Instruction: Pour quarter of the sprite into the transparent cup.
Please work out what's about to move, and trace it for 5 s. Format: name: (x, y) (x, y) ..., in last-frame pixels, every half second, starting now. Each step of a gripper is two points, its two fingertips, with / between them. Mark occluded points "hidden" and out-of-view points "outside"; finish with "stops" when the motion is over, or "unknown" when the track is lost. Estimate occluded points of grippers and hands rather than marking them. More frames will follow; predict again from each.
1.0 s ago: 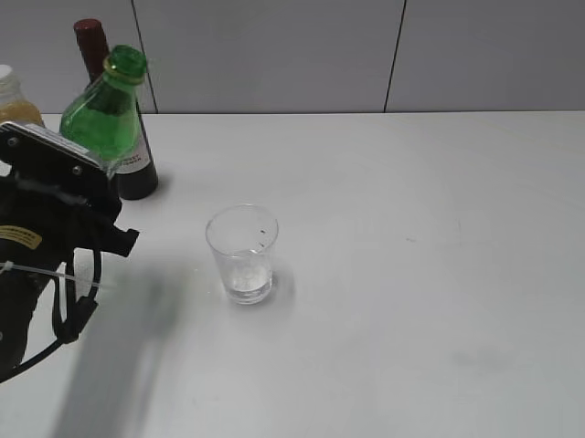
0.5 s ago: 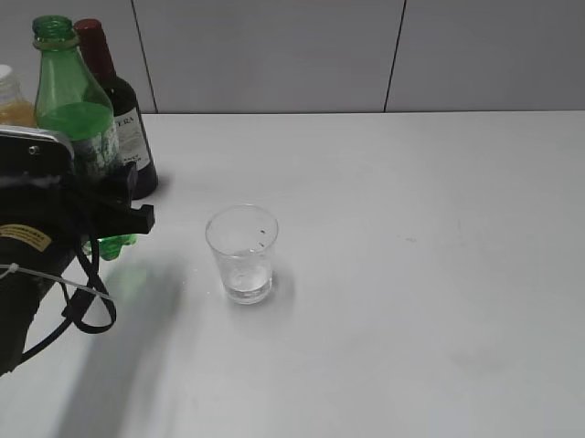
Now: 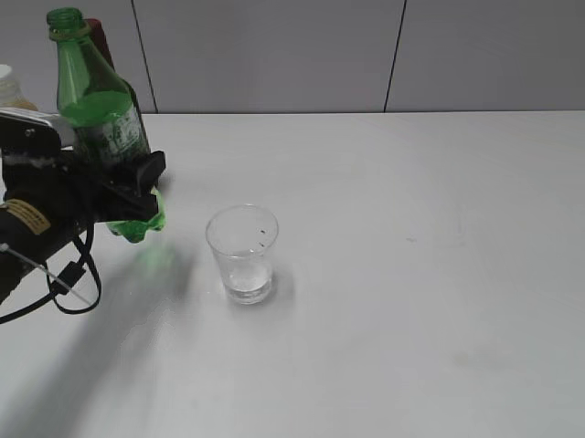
green Sprite bottle: (108, 132) (162, 118) (189, 133) (188, 141) (186, 130) (181, 116) (182, 141) stops
robot's left gripper: (124, 149)/(159, 158) (176, 134)/(206, 146) (201, 148)/(229, 159) (197, 153)/(228, 166) (193, 142)/(228, 155) (187, 130)/(223, 142) (181, 127)/(222, 140) (179, 118)/(221, 132) (167, 89)/(212, 103) (141, 28)/(193, 44) (69, 13)/(127, 32)

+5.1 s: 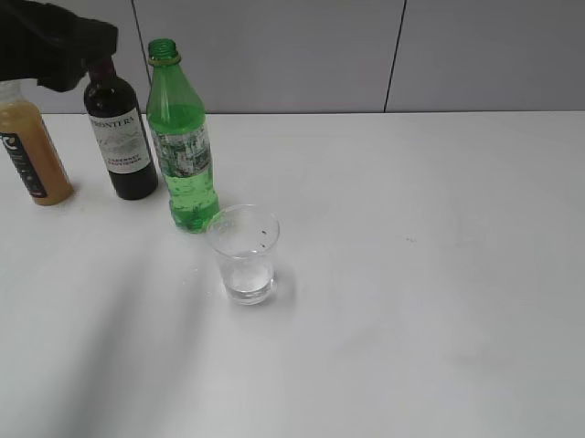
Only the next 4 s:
robot's left gripper: (42, 18)/(102, 37) outside/(5, 145) outside outside outside stops

